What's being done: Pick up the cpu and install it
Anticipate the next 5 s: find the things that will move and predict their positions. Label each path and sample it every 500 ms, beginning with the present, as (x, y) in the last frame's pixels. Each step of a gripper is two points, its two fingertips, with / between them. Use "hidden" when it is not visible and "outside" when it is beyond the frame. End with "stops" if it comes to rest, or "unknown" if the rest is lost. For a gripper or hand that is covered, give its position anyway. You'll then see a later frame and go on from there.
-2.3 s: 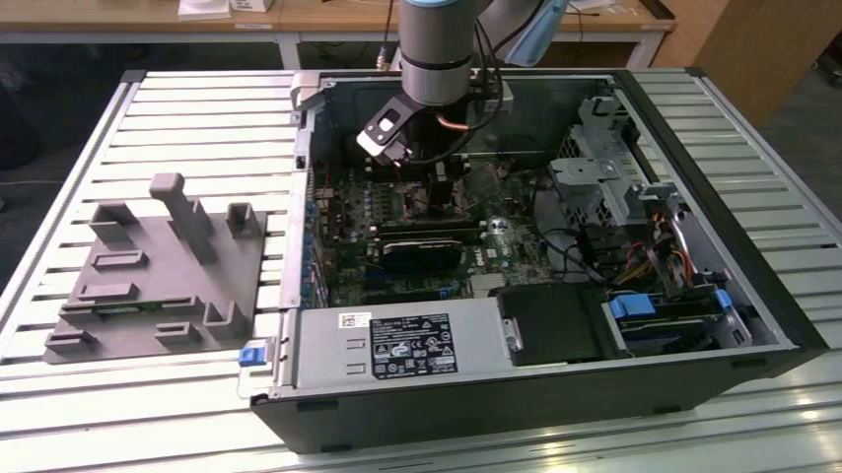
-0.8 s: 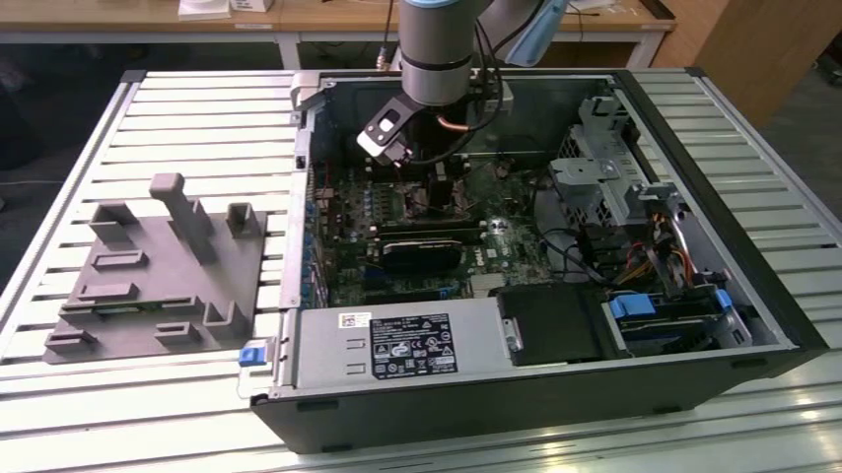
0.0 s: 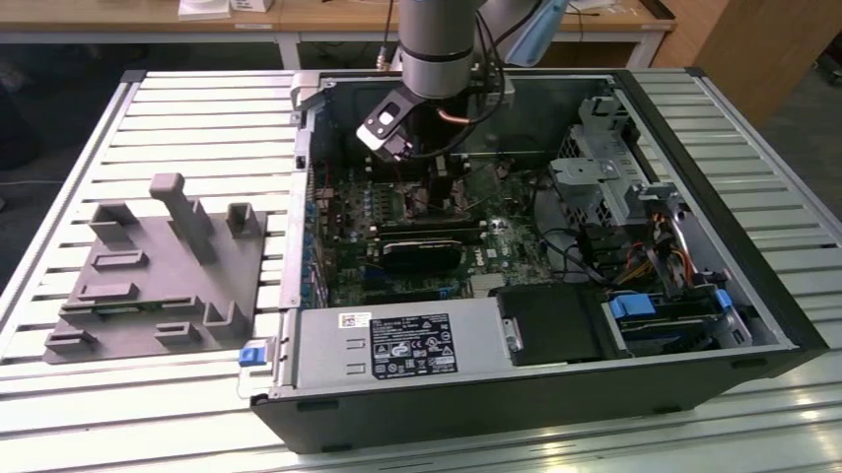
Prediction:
gripper: (436, 214)/(430, 189) (435, 208)/(432, 191) (434, 201)/(433, 196) (433, 198)/(433, 197) (434, 197)/(434, 197) (434, 196)/(434, 196) (434, 194)/(434, 194) (434, 189)/(434, 188) (435, 181)/(435, 181) stops

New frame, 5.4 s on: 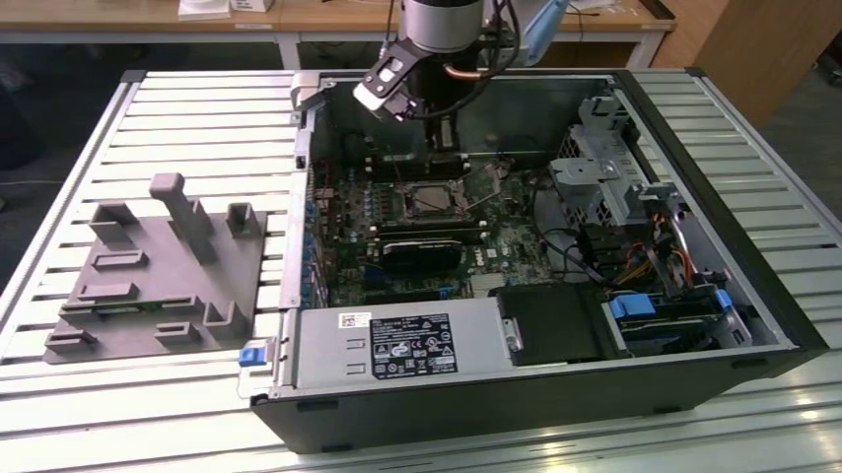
gripper: (437, 178)/(437, 178) (443, 178)/(443, 178) (445, 178)/(445, 178) (450, 179)/(450, 178) (459, 179)/(459, 178) (464, 176)/(464, 176) (468, 177)/(468, 177) (473, 177)/(472, 176) (477, 177)/(477, 176) (484, 176)/(484, 176) (489, 176)/(489, 176)

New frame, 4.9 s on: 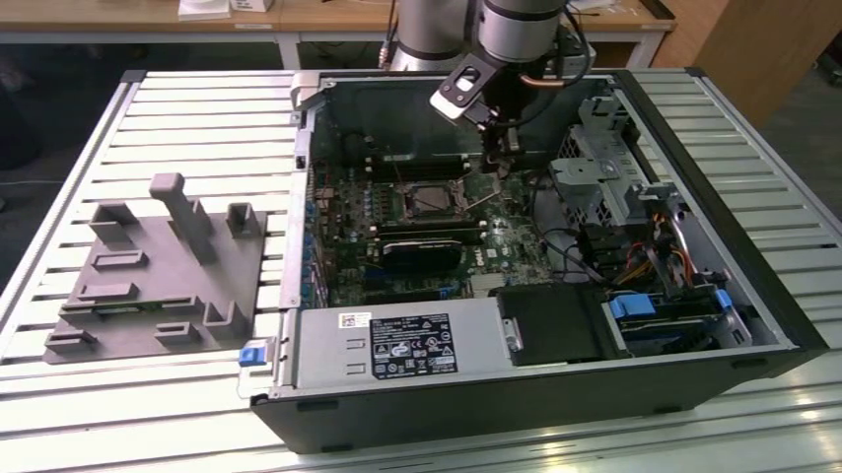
gripper: (488, 176)/(488, 176) (493, 175)/(492, 175) (498, 175)/(498, 175) (501, 175)/(501, 175) (505, 175)/(505, 175) (508, 175)/(508, 175) (510, 177)/(509, 176) (510, 179)/(510, 178) (509, 181)/(509, 181) stops

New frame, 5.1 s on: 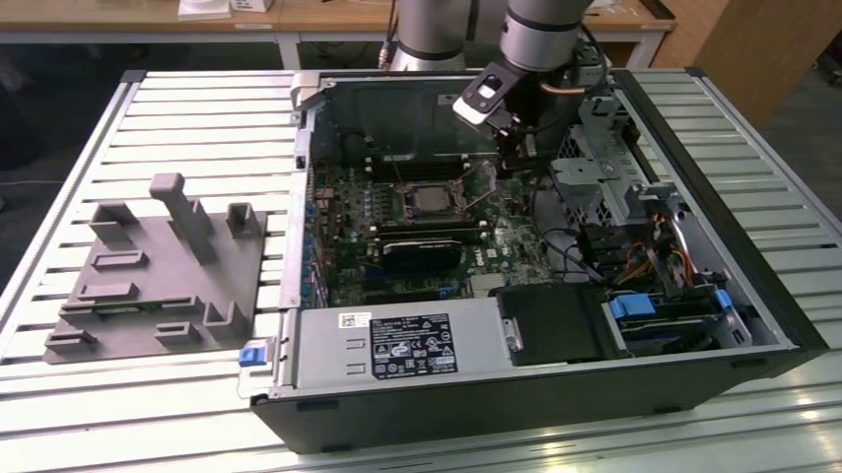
metal CPU socket cover: (478, 184) (476, 183) (474, 182) (472, 181) (469, 181) (467, 180) (464, 179) (461, 179) (455, 181) (437, 194) (432, 198)
gripper: (502, 181)/(502, 181) (498, 181)/(498, 181) (493, 182)/(493, 181) (490, 182)/(490, 182) (487, 182)/(487, 182) (482, 182)/(482, 182) (477, 183)/(477, 182) (473, 183)/(473, 183) (470, 183)/(470, 183) (467, 184)/(467, 184) (463, 185)/(463, 184)

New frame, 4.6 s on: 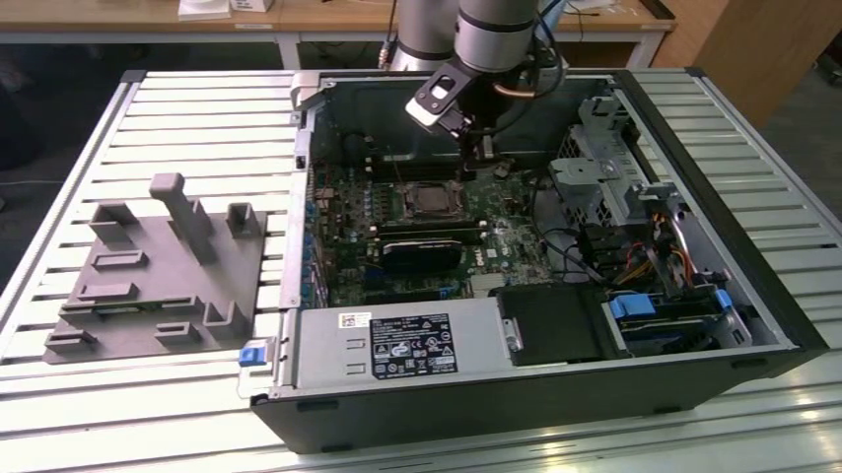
gripper: (466, 184)/(466, 184) (462, 185)/(462, 184) (459, 185)/(459, 185) (456, 186)/(456, 186) (451, 186)/(451, 186) (447, 186)/(447, 186) (443, 187)/(443, 186) (440, 187)/(440, 187) stops

